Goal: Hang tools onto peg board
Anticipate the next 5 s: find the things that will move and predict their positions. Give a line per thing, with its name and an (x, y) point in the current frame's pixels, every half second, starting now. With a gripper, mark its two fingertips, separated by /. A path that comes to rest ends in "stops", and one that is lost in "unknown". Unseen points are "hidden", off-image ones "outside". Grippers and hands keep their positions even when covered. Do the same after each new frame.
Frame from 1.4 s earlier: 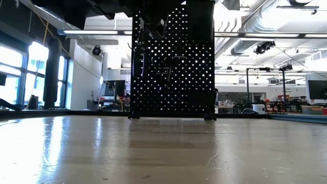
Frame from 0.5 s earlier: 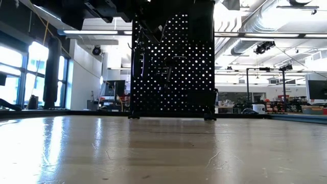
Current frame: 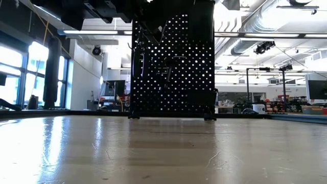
robot's left gripper: outside (194, 0)/outside (183, 23)/(179, 7) (181, 13)/outside (179, 18)/(172, 0) (175, 31)/(167, 17) stops
robot's right gripper: outside outside outside outside outside (248, 31)/(249, 39) (227, 29)/(232, 41) (230, 32)/(238, 47) (221, 38)/(229, 51) (218, 42)/(226, 55) (217, 40)/(225, 54)

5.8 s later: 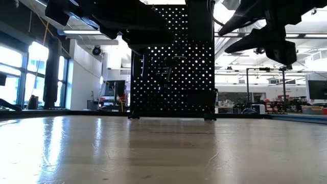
robot's left gripper: (175, 31)/(167, 17) (175, 31)/(167, 17) (175, 31)/(167, 17) (175, 30)/(167, 16) outside (186, 8)/outside (199, 31)/(195, 12) (233, 23)/(233, 4) (261, 27)/(264, 3) (294, 68)/(307, 54) (323, 68)/outside
robot's right gripper: (219, 36)/(226, 51) (206, 26)/(208, 38) (195, 35)/(194, 38) (191, 55)/(190, 58) (299, 60)/(278, 69) outside outside outside outside outside outside

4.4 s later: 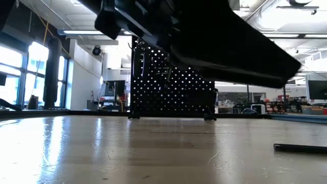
blue-handled T hex key: (319, 150) (321, 155) (321, 157) (318, 150) (317, 145) (317, 145) (304, 144) (273, 142) (248, 140) stops
robot's left gripper: (287, 64)/(297, 50) (319, 68)/outside (319, 83)/outside (323, 84)/outside (293, 106)/(307, 103) (281, 117)/(291, 117) (275, 136)/(285, 139) (270, 139)/(277, 141) (263, 147)/(263, 148) (265, 141)/(265, 141) (264, 134)/(264, 134)
robot's right gripper: outside outside outside outside outside outside outside outside outside outside (301, 96)/(316, 120)

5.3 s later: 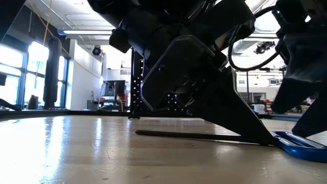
blue-handled T hex key: (246, 140) (243, 116) (227, 138) (227, 138) (232, 139) (244, 133) (252, 122) (254, 109) (250, 86) (246, 62) (241, 51)
robot's left gripper: (265, 133)/(265, 133) (254, 101)/(255, 102) (208, 107)/(203, 109) (213, 119)/(208, 123) (234, 131)/(232, 135) (242, 132)/(242, 132) (257, 104)/(257, 104) (251, 102)/(251, 103) (217, 64)/(215, 63) (204, 71)/(195, 57) (200, 64)/(194, 49)
robot's right gripper: (274, 112)/(294, 134) (287, 105)/(304, 129) (301, 102)/(318, 128) (280, 99)/(299, 124) (271, 124)/(296, 151) (267, 125)/(293, 152) (253, 116)/(274, 139) (252, 114)/(254, 117) (263, 107)/(264, 108) (248, 64)/(248, 65) (232, 25)/(232, 26)

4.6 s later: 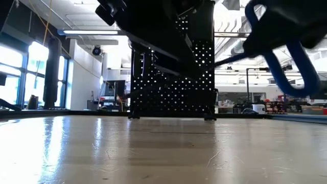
blue-handled T hex key: (245, 57) (239, 50) (234, 42) hidden hidden hidden hidden hidden hidden hidden hidden
robot's left gripper: (201, 67)/(190, 48) (200, 64)/(195, 52) (198, 63)/(197, 62) (188, 78)/(188, 78) (198, 39)/(198, 39) outside outside outside outside outside outside
robot's right gripper: (245, 53)/(245, 54) (232, 29)/(232, 30) (236, 33)/(235, 34) (243, 27)/(242, 31) outside outside outside outside outside outside outside

